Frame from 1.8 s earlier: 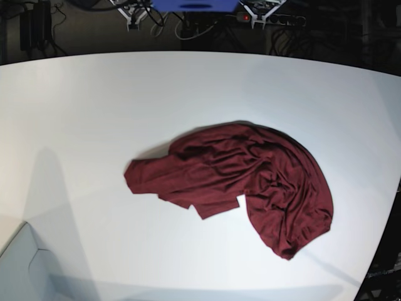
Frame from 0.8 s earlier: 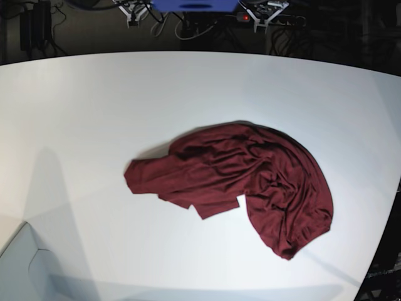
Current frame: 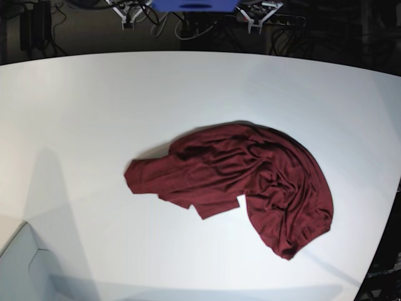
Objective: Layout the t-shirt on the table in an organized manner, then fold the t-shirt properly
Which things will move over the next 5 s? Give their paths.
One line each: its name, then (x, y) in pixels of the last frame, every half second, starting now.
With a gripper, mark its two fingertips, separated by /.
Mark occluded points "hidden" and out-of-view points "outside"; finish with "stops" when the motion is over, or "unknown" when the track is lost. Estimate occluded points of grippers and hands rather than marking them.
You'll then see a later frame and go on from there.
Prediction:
dark red t-shirt: (249, 177) (249, 177) (249, 177) (249, 177) (249, 177) (251, 176) (254, 176) (274, 163) (293, 151) (303, 144) (303, 144)
robot's left gripper: (249, 7)/(249, 7) outside (271, 13)/(271, 13) (285, 46)/(285, 46) (285, 99)/(284, 99) (300, 160)/(272, 161) (290, 158)/(265, 159) (340, 146)/(338, 147) (370, 140)/(366, 141) (399, 162)/(384, 176) (366, 199)/(350, 210)
robot's right gripper: (137, 4)/(137, 4) outside (105, 3)/(104, 3) (82, 51)/(81, 51) (86, 83)/(85, 83) (95, 83)/(75, 83) (96, 75)/(77, 75) (96, 77)/(77, 77) (97, 83)/(78, 83) (101, 82)/(81, 82) (101, 82)/(82, 82)

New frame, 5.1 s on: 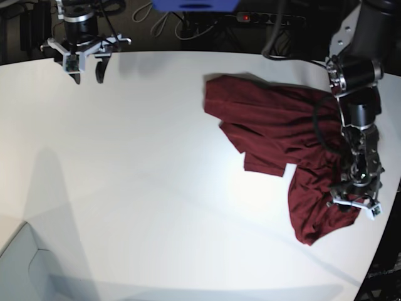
dark red t-shirt: (303, 144) (299, 149) (291, 160) (282, 170) (278, 180) (276, 189) (299, 190) (363, 217) (355, 218) (245, 200) (215, 191)
robot's left gripper: (361, 202)/(344, 212) (347, 190)/(340, 194) (377, 245)/(374, 246) (223, 241)/(220, 240) (141, 184)/(138, 182) (239, 254)/(235, 254) outside outside outside (188, 282)/(184, 281) (123, 203)/(106, 186)
robot's right gripper: (101, 82)/(82, 82) (101, 82)/(82, 82) (101, 84)/(81, 85) (91, 84)/(72, 84) (70, 84)/(51, 83) (67, 86)/(49, 84) (67, 86)/(49, 85) (67, 86)/(49, 85) (71, 83)/(52, 81) stops

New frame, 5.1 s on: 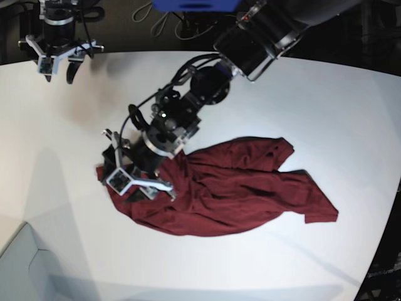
dark red t-shirt: (213, 190) (212, 189) (212, 189) (213, 184) (226, 174) (230, 166) (243, 157) (243, 157) (244, 157) (258, 157) (193, 152)
robot's left gripper: (127, 202)/(110, 185) (290, 214)/(268, 212) (318, 188)/(301, 192) (335, 203)/(335, 203) (355, 183)/(354, 183) (364, 129)/(363, 130) (383, 128)/(370, 139) (383, 121)/(367, 135) outside/(391, 124) outside/(395, 142) (385, 133)/(370, 148)
robot's right gripper: (70, 82)/(52, 80) (71, 83)/(53, 81) (72, 82)/(53, 80) (75, 81)/(57, 78) (86, 82)/(67, 80) (87, 95)/(69, 93) (150, 151)/(122, 161) (202, 181)/(178, 192) (202, 189)/(192, 194) (180, 220)/(177, 221) (92, 190)/(89, 190)

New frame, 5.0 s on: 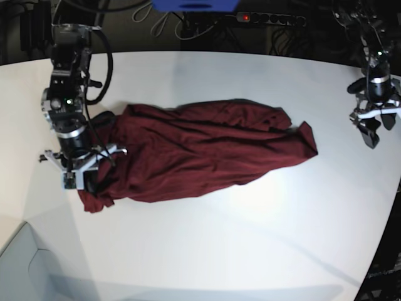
dark red t-shirt: (193, 152) (168, 150) (168, 150) (172, 150) (178, 145) (186, 137) (190, 132) (190, 131) (191, 130) (192, 130) (195, 135)
robot's left gripper: (385, 133)/(370, 148) (334, 172)/(316, 183) (308, 160)/(293, 170) (315, 196)/(314, 197) (315, 140)/(314, 141) (366, 117)/(365, 118) (350, 101)/(349, 102) (356, 103)/(341, 111) (323, 134)/(309, 143) (309, 131)/(295, 140) (297, 139)/(296, 139)
robot's right gripper: (92, 190)/(89, 190) (72, 160)/(52, 156) (66, 153)/(46, 149) (67, 160)/(46, 156) (69, 158)/(48, 154) (70, 155)/(50, 152) (71, 153)/(51, 150) (71, 154)/(51, 151) (75, 155)/(55, 152) (75, 157)/(55, 154) (74, 161)/(54, 158)

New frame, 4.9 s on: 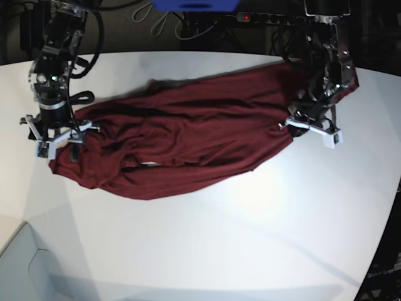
dark red t-shirt: (193, 129) (204, 157) (208, 163) stops
robot's left gripper: (294, 135)/(293, 136) (320, 214)/(319, 214) (320, 214)/(319, 215) (323, 205)/(316, 210) (321, 197)/(314, 202) (324, 190)/(317, 196) (318, 187)/(318, 187) (325, 218)/(325, 218) (333, 199)/(315, 212) (329, 185)/(319, 192) (321, 191)/(321, 191)
robot's right gripper: (75, 161)/(54, 158) (82, 163)/(61, 161) (83, 161)/(62, 159) (89, 159)/(68, 157) stops

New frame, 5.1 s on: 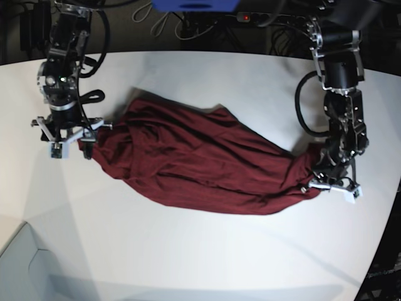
robot's left gripper: (319, 191)/(319, 191) (326, 203)/(325, 204) (332, 184)/(319, 193) (327, 187)/(326, 188) (331, 205)/(330, 205) (333, 202)/(327, 206) (333, 202)/(327, 206) (328, 181)/(323, 185) (329, 183)/(324, 187) (328, 194)/(328, 195) (328, 201)/(327, 202)

